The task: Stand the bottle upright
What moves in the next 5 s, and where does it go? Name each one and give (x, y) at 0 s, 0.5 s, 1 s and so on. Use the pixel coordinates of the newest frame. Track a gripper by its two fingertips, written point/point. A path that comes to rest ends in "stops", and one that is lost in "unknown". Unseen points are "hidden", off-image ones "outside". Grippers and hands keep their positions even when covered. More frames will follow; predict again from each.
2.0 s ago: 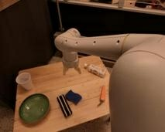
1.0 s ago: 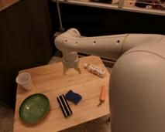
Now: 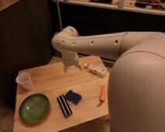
robot's right gripper: (65, 71)/(81, 68) (72, 57)/(86, 50) (74, 53)/(88, 45) (80, 57)/(92, 49) (89, 63)/(98, 54) (88, 63)/(95, 53) (86, 62)/(90, 53) (86, 63)/(90, 54) (84, 65)/(88, 56) (83, 66)/(86, 57) (83, 66)/(85, 57)

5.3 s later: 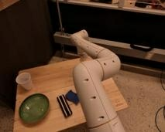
robot's right gripper: (82, 66)/(85, 58) (83, 68)/(85, 59) (83, 68)/(86, 60) (82, 69)/(86, 60) (83, 68)/(87, 60) (83, 69)/(87, 61) (84, 69)/(88, 61) (84, 69)/(89, 61) (84, 69)/(88, 61) stops

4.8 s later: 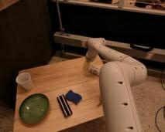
white labelled plastic bottle: (96, 70) (96, 70) (96, 70) (95, 70) (94, 69) (91, 68) (85, 68) (81, 72) (80, 73) (80, 74) (80, 77)
robot's right gripper: (83, 69)/(87, 61) (84, 68)/(88, 60) (83, 68)/(87, 60) (84, 69)/(86, 64) (84, 65)/(85, 64) (83, 57)/(83, 56) (78, 58)/(79, 57) (76, 62)/(77, 61) (76, 64)/(76, 63) (76, 65)/(77, 64) (76, 68)/(77, 67)

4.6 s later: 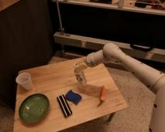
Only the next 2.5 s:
white labelled plastic bottle: (80, 75) (80, 78) (81, 80) (82, 81) (83, 82) (84, 82)
robot's right gripper: (76, 66)/(76, 64) (76, 69)/(77, 67) (77, 70)/(78, 68) (79, 70)/(80, 69) (80, 72)/(80, 70) (81, 73)/(82, 71)

